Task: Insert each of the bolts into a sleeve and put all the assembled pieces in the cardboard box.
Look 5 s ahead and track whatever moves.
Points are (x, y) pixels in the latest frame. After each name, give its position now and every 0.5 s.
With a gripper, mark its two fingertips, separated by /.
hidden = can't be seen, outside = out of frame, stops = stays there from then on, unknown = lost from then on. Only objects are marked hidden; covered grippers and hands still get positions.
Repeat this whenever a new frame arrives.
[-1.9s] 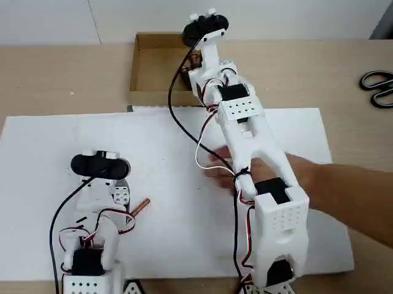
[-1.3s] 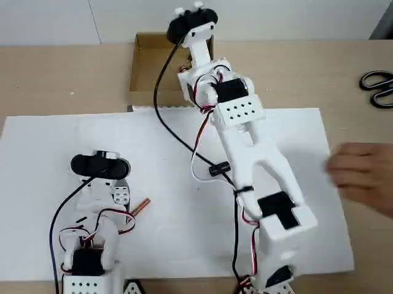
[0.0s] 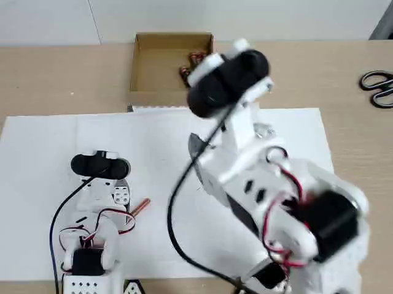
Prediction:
right gripper: (192, 135)/(236, 119) (206, 170)/(244, 151) (200, 171)/(236, 162) (209, 167)/(241, 164) (198, 165)/(227, 161) (198, 164)/(227, 159) (204, 165)/(230, 159) (207, 167)/(232, 161) (210, 166)/(234, 163) (211, 169)/(232, 167) (208, 173)/(227, 172)

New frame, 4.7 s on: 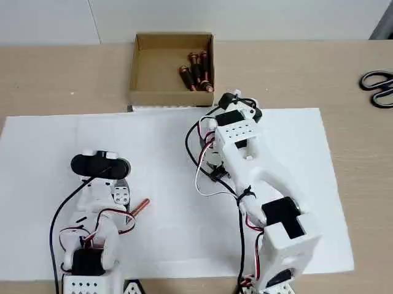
copper bolt: (132, 216) (124, 217) (117, 219) stops
black sleeve: (219, 173) (213, 177) (207, 181) (208, 183) (206, 183) (204, 181) (218, 169) (236, 169) (247, 171) (264, 169) (276, 168)
left gripper: (118, 171)/(123, 171) (118, 171)/(123, 171) (118, 171)/(123, 171) (118, 171)/(123, 171) (118, 171)/(123, 171) (118, 171)/(123, 171) (119, 172)/(125, 172) (100, 159)/(106, 159) (87, 144)/(96, 145) (84, 141)/(100, 144) (79, 163)/(96, 175)
right gripper: (211, 171)/(230, 170) (206, 175)/(225, 173) (200, 178)/(220, 176) (200, 183)/(216, 179) (199, 184)/(212, 179) (198, 182)/(211, 177) (209, 168)/(225, 164) (227, 168)/(244, 165) (238, 169)/(255, 168) (256, 167)/(273, 167) (267, 165)/(284, 167)

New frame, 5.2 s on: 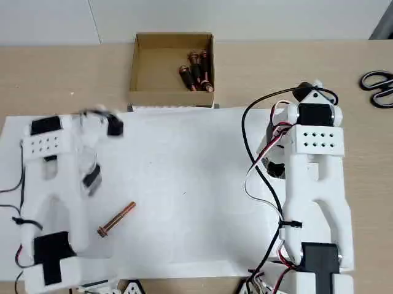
copper bolt: (117, 219) (117, 219) (117, 219) (114, 217) (105, 176) (111, 160) (117, 147) (124, 136) (130, 126) stops
left gripper: (77, 176)/(91, 194) (98, 206)/(111, 223) (106, 210)/(117, 227) (111, 214)/(116, 223) (103, 176)/(109, 187) (108, 155)/(117, 157) (114, 143)/(123, 134) (121, 136)/(128, 117) (128, 129)/(133, 100) (109, 136)/(116, 124) (90, 143)/(98, 148)

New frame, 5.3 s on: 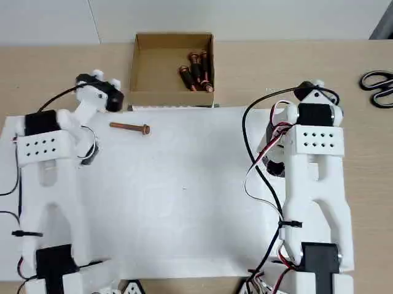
copper bolt: (130, 127) (130, 127) (130, 127) (130, 127) (130, 127) (130, 126) (131, 127) (128, 121) (125, 112) hidden hidden
left gripper: (79, 147)/(88, 162) (91, 124)/(98, 139) (106, 112)/(109, 129) (118, 113)/(119, 129) (127, 115)/(128, 129) (136, 118)/(136, 130) (138, 123)/(138, 131) (136, 118)/(137, 125) (133, 107)/(135, 116) (127, 85)/(134, 92) (121, 97)/(130, 97)
right gripper: (268, 164)/(284, 165) (268, 164)/(284, 165) (268, 164)/(284, 165) (268, 164)/(284, 165) (268, 164)/(284, 165) (268, 164)/(284, 165) (268, 164)/(284, 165) (267, 163)/(283, 165) (262, 161)/(279, 163) (240, 160)/(258, 160) (229, 168)/(245, 165)

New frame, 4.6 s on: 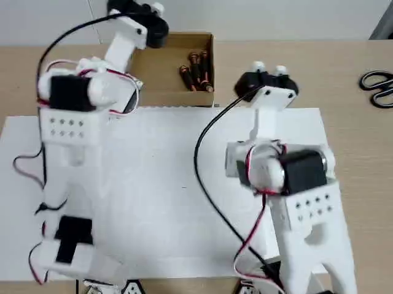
copper bolt: hidden hidden (134, 132) (169, 153) (179, 163) (188, 172) (194, 181) (199, 191) (202, 193) (208, 191) (229, 181)
black sleeve: hidden hidden (224, 180) (212, 184) (203, 190) (199, 192) (201, 190) hidden hidden (200, 200) hidden
left gripper: (126, 81)/(133, 88) (120, 101)/(129, 100) (126, 120)/(135, 114) (157, 140)/(168, 134) (167, 149)/(178, 144) (177, 160)/(188, 155) (185, 175)/(196, 172) (194, 187)/(204, 190) (195, 191)/(205, 205) (176, 188)/(188, 209) (142, 176)/(152, 187)
right gripper: (236, 160)/(254, 159) (227, 170)/(243, 167) (216, 180)/(231, 174) (205, 189)/(220, 180) (197, 195)/(211, 186) (193, 197)/(207, 188) (195, 198)/(208, 188) (195, 200)/(209, 190) (196, 202)/(210, 192) (202, 200)/(216, 191) (221, 187)/(237, 182)

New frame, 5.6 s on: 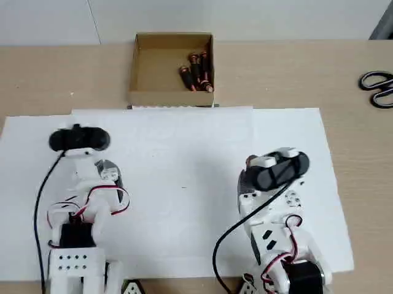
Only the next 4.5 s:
copper bolt: (255, 170) (263, 170) (263, 170) (267, 167) (262, 119) (257, 72) (218, 42) (188, 42) (159, 61) (144, 75)
black sleeve: hidden hidden hidden hidden hidden (255, 66) (218, 44) (188, 43) (158, 66) (142, 83)
left gripper: (101, 161)/(109, 162) (115, 174)/(122, 175) (116, 172)/(123, 173) (111, 174)/(118, 175) (116, 174)/(123, 175) (121, 173)/(129, 175) stops
right gripper: (244, 172)/(262, 170) (254, 172)/(271, 170) (254, 172)/(271, 170) (256, 170)/(273, 167) (252, 123)/(269, 120) (248, 77)/(264, 74) (210, 46)/(225, 43) (181, 44)/(195, 41) (177, 35)/(202, 29) (181, 27)/(214, 18)

